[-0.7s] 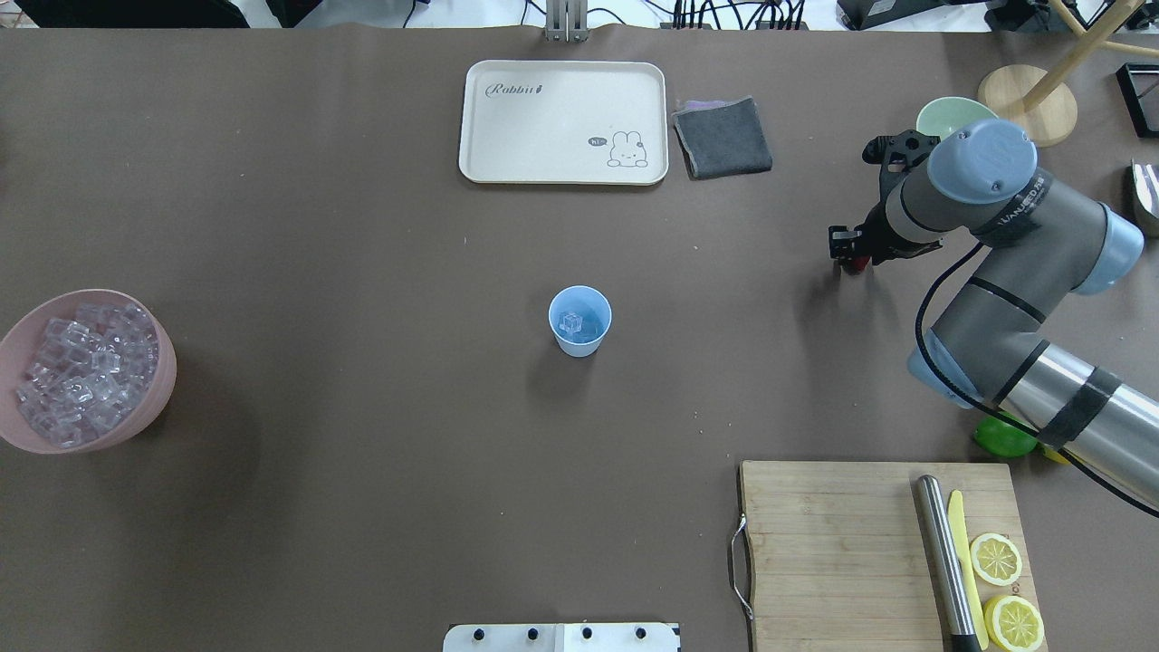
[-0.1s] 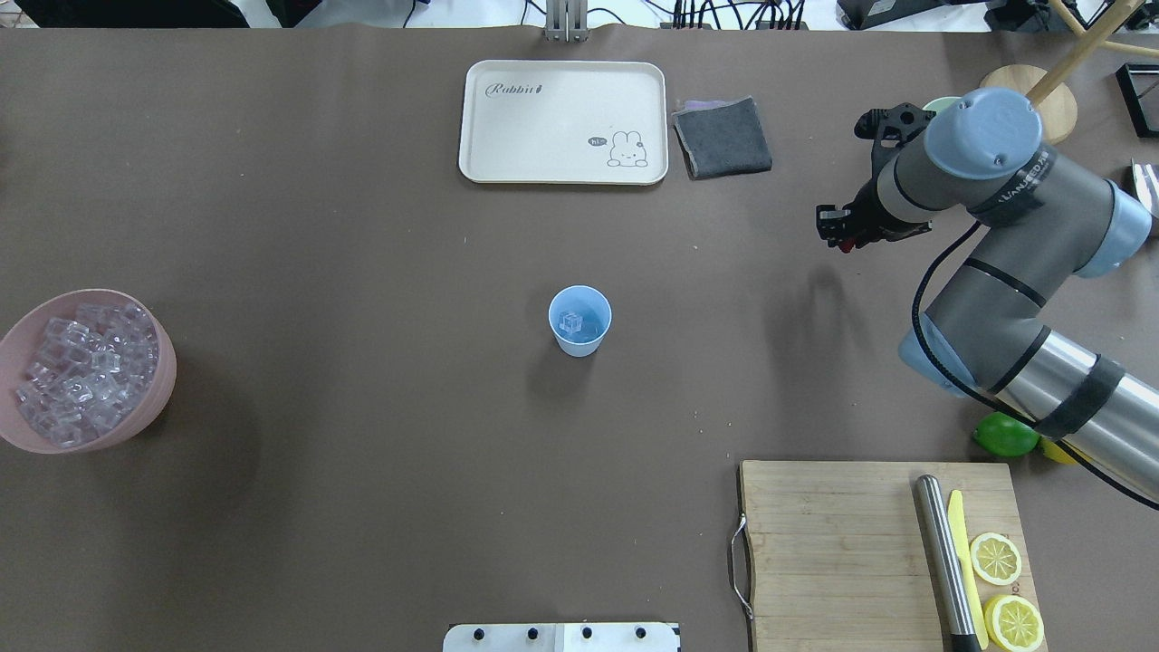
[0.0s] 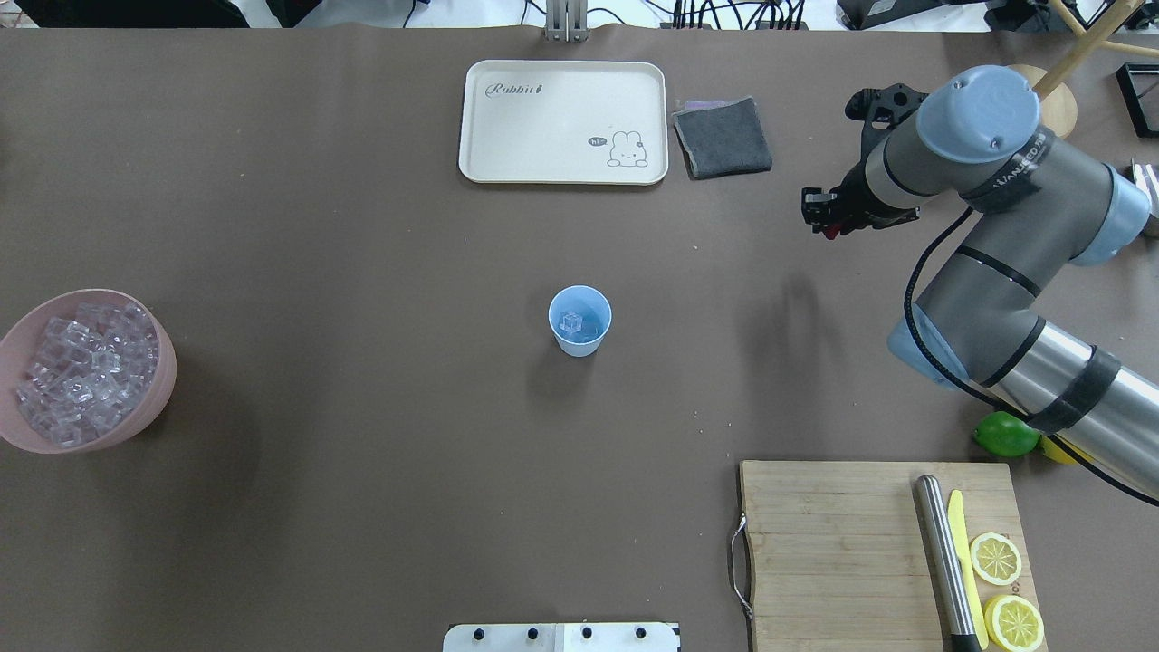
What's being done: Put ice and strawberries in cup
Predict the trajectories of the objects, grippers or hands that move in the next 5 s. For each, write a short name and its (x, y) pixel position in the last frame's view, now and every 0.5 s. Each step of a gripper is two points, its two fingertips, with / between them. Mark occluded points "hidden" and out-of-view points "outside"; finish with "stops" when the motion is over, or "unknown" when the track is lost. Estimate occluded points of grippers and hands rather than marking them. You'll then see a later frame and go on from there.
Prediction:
red strawberry: (831, 230) hidden hidden hidden hidden (583, 333) stops
robot's right gripper: (817, 223)/(840, 225) (713, 215)/(737, 217) (613, 256)/(638, 258) (577, 297)/(602, 300) (569, 314)/(599, 316) (544, 304)/(617, 311) (608, 250)/(681, 265) (727, 201)/(798, 216) (990, 186)/(1062, 176) outside outside

